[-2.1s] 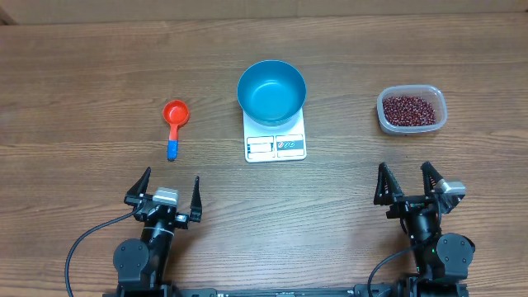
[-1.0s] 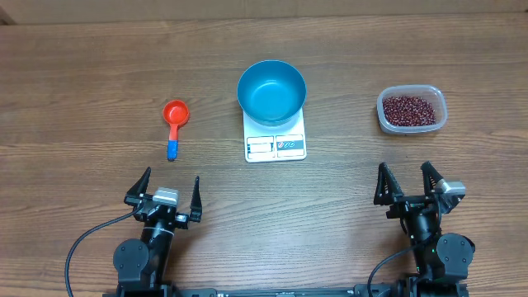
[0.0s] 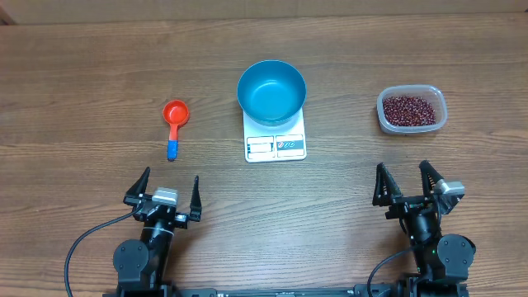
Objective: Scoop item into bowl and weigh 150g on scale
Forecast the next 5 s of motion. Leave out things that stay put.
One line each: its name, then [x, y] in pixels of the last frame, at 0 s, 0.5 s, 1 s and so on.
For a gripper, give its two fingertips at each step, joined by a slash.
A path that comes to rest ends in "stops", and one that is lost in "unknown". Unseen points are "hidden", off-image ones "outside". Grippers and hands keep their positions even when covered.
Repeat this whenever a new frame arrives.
red scoop with blue handle tip: [175, 125] [175, 125] [175, 125] [175, 125] [175, 125] [175, 125] [177, 122] [181, 117] [184, 76] [239, 70] [282, 74]
robot's left gripper: [151, 169]/[196, 178] [139, 167]/[186, 172] [108, 134]/[165, 140] [116, 91]/[168, 100] [139, 100]/[182, 102] [140, 89]/[168, 87] [157, 107]/[176, 107] [169, 106]/[169, 106] [156, 65]/[156, 65] [242, 67]/[243, 67] [261, 85]/[261, 85]
robot's right gripper: [381, 165]/[420, 162] [386, 162]/[428, 156] [405, 131]/[453, 129] [396, 109]/[443, 112] [371, 109]/[408, 114] [360, 106]/[392, 111] [361, 107]/[391, 112] [361, 106]/[391, 112] [362, 101]/[390, 109] [365, 80]/[386, 95] [342, 74]/[362, 85]

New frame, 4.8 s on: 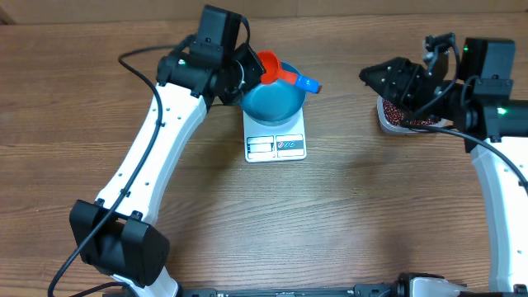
red scoop with blue handle tip: [280, 73] [285, 76] [302, 81] [308, 83] [314, 85] [319, 86] [334, 87] [365, 85] [396, 83] stops
robot's left gripper: [257, 75]/[257, 75] [264, 87]/[264, 87] [280, 88]/[280, 87] [292, 93]/[292, 93] [294, 94]/[294, 94] [297, 97]/[298, 96] [292, 102]/[302, 90] [252, 81]/[261, 76] [244, 106]/[245, 106] [287, 143]/[287, 143] [285, 141]/[286, 141]
robot's right gripper: [361, 75]/[380, 90] [325, 79]/[345, 88] [322, 80]/[336, 88] [324, 79]/[334, 86] [325, 80]/[333, 85] [327, 83]/[329, 85] [328, 85]/[328, 85] [385, 79]/[385, 79] [402, 82]/[402, 82] stops

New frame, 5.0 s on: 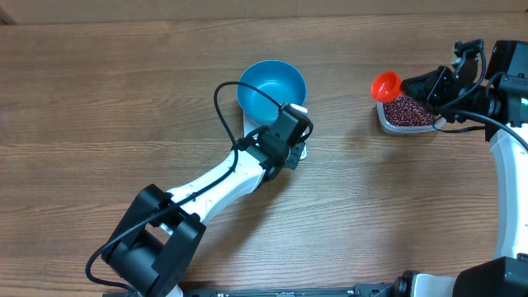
robot's left gripper: [285, 141]/[286, 141] [285, 145]/[285, 145] [280, 142]/[280, 142] [282, 143]/[282, 143] [282, 144]/[282, 144] [280, 147]/[280, 147] [286, 123]/[286, 123] [247, 108]/[247, 108] [239, 106]/[240, 106] [239, 106]/[239, 106] [236, 101]/[245, 97]

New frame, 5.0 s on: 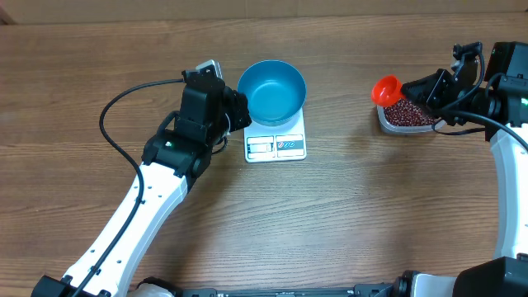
robot's left gripper: [236, 101]/[245, 97] [221, 93]/[233, 87] [236, 98]/[249, 95] [240, 110]/[241, 110] [240, 116]/[240, 116] [240, 137]/[240, 137] [240, 142]/[242, 143] [222, 135]/[258, 152] stops

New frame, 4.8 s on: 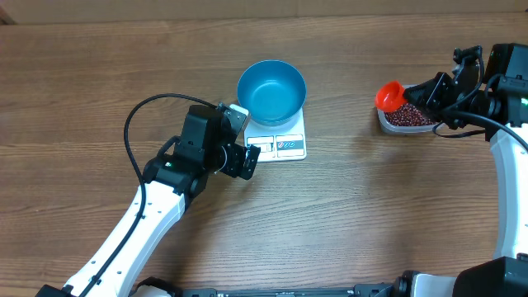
red scoop with blue handle tip: [401, 96] [401, 96] [401, 96] [401, 96] [401, 96] [401, 96] [401, 96] [403, 92] [445, 78] [431, 101] [426, 106]
robot's right gripper: [405, 94]/[405, 94] [406, 94]/[406, 94] [406, 94]/[406, 94] [406, 94]/[406, 94] [406, 94]/[406, 94] [406, 94]/[406, 94] [406, 94]/[406, 94] [409, 91]/[409, 91] [447, 76]/[447, 76] [432, 98]/[432, 98] [410, 107]/[410, 107]

